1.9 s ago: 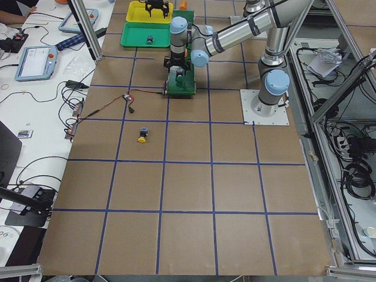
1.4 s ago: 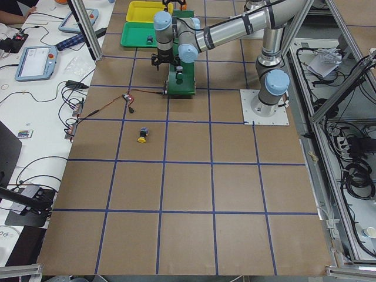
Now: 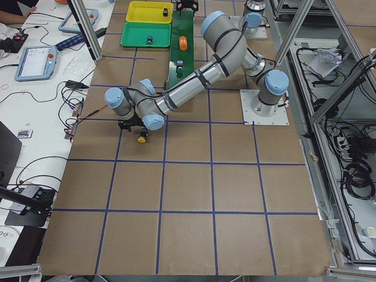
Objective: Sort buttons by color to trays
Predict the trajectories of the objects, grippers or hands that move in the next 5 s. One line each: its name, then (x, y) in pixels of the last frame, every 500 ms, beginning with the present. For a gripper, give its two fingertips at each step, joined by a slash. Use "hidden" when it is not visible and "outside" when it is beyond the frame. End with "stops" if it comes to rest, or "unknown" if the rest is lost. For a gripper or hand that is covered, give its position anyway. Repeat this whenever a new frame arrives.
yellow push button: (143, 136) (143, 136) (143, 136) (148, 126) (157, 109) (168, 93) (179, 80) (181, 76) (182, 73) (182, 71) (182, 69)
robot's left gripper: (132, 130)/(147, 128) (137, 132)/(152, 130) (140, 132)/(150, 131) (143, 128)/(150, 128) (153, 106)/(160, 105) (170, 86)/(177, 84) (177, 77)/(184, 75) (180, 70)/(186, 69) (173, 70)/(185, 68) (165, 62)/(179, 57) (167, 53)/(181, 45)

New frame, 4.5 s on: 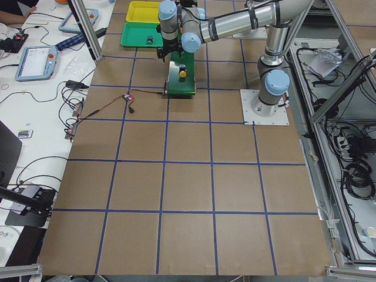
yellow push button: (182, 71) (182, 69) (183, 67) (183, 65) (183, 63) (183, 60) (183, 58) (183, 56) (183, 54) (183, 52) (183, 50)
green push button: hidden hidden (181, 45) (181, 44) (181, 42) (182, 40) (182, 38) (182, 36) (182, 34) (182, 33) hidden
robot's left gripper: (165, 61)/(179, 57) (167, 52)/(180, 44) (170, 52)/(181, 42) (179, 54)/(185, 42) (178, 53)/(183, 43) (177, 52)/(182, 41) (176, 56)/(180, 45) (176, 57)/(179, 45) (177, 56)/(179, 45) (178, 53)/(179, 41) (179, 51)/(180, 39)

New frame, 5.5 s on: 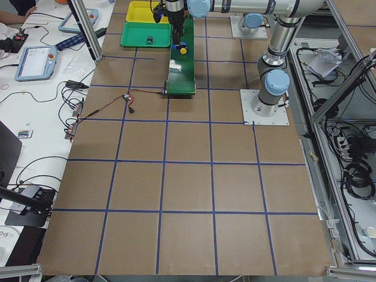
yellow push button: (183, 48) (183, 46) (183, 44) (183, 42) (183, 40) (183, 38) (183, 36) (184, 34) (184, 32) (184, 30) (184, 28)
robot's right gripper: (190, 20)/(178, 20) (190, 21)/(178, 20) (189, 22)/(177, 21) (187, 23)/(178, 22) (178, 20)/(173, 19) (166, 17)/(160, 16) (164, 22)/(159, 21) (173, 16)/(161, 15) (187, 17)/(175, 17) (193, 21)/(181, 22) (193, 22)/(181, 22)

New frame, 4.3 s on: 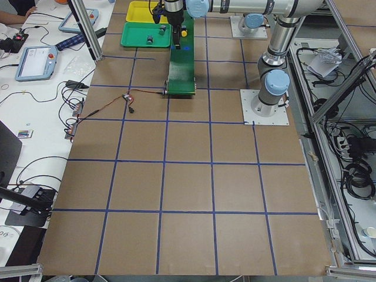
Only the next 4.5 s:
robot's right gripper: (191, 20)/(179, 20) (193, 21)/(181, 22) (192, 22)/(180, 23) (191, 23)/(180, 23) (187, 23)/(181, 23) (177, 18)/(172, 18) (167, 14)/(161, 14) (161, 11)/(156, 11) (164, 5)/(153, 3) outside

